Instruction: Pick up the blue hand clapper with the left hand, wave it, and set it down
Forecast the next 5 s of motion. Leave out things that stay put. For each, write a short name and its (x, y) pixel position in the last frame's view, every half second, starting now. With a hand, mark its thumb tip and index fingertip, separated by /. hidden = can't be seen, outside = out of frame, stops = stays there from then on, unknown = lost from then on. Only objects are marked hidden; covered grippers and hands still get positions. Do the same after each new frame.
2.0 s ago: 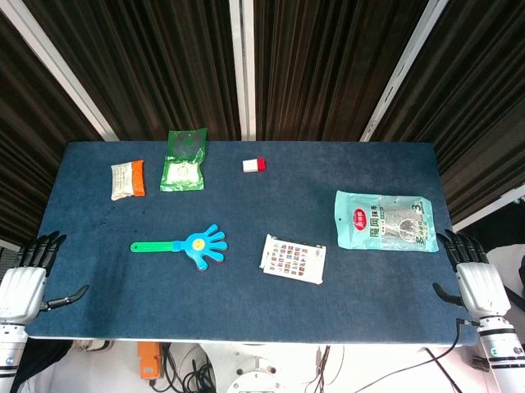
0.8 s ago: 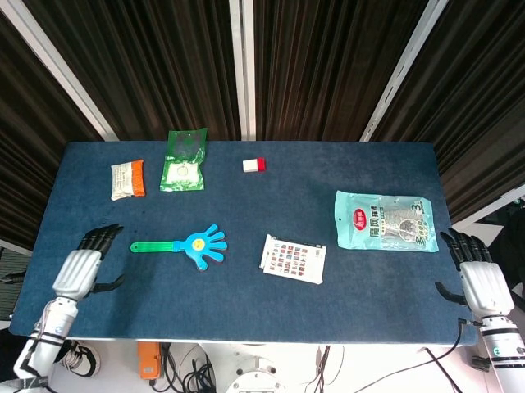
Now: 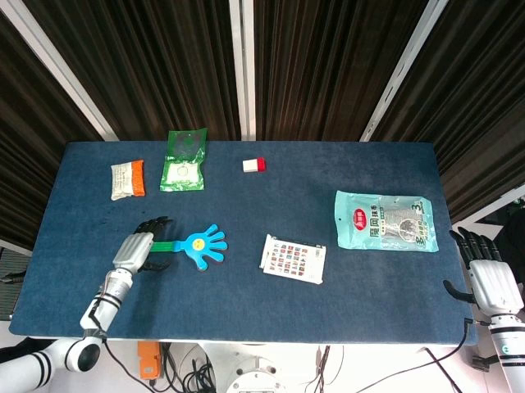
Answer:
blue hand clapper: (187, 246) (187, 246) (187, 246) (186, 244) (184, 240) (181, 236) (176, 229) (169, 226) (136, 203) (96, 187) (112, 195)
left robot hand: (171, 262)/(173, 219) (177, 258)/(178, 224) (180, 255)/(181, 232) (180, 251)/(180, 235) (179, 248)/(175, 235) (178, 249)/(173, 234) (176, 250)/(169, 230) (166, 248)/(161, 232) (149, 227)/(139, 222) (131, 212)/(117, 213) (136, 217)/(124, 215)

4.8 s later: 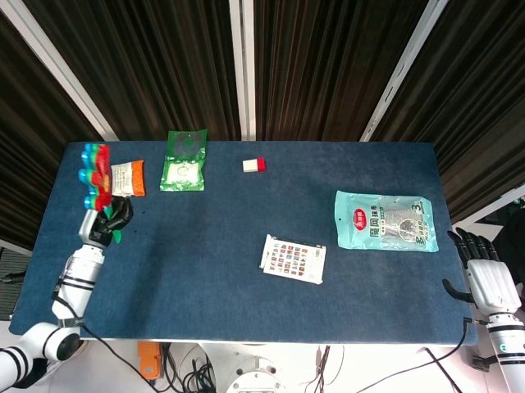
blue hand clapper: (99, 188) (132, 206) (146, 213) (109, 191) (161, 224) (166, 239) (138, 198) (117, 197) (167, 237) (172, 244) (182, 235)
left robot hand: (130, 213)/(117, 213) (144, 224)/(133, 219) (152, 230)/(142, 223) (144, 219)/(130, 218) (160, 240)/(151, 231) (156, 246)/(151, 238) (152, 225)/(141, 221) (148, 225)/(134, 222) (158, 246)/(152, 237) (157, 249)/(153, 239) (168, 242)/(164, 214)

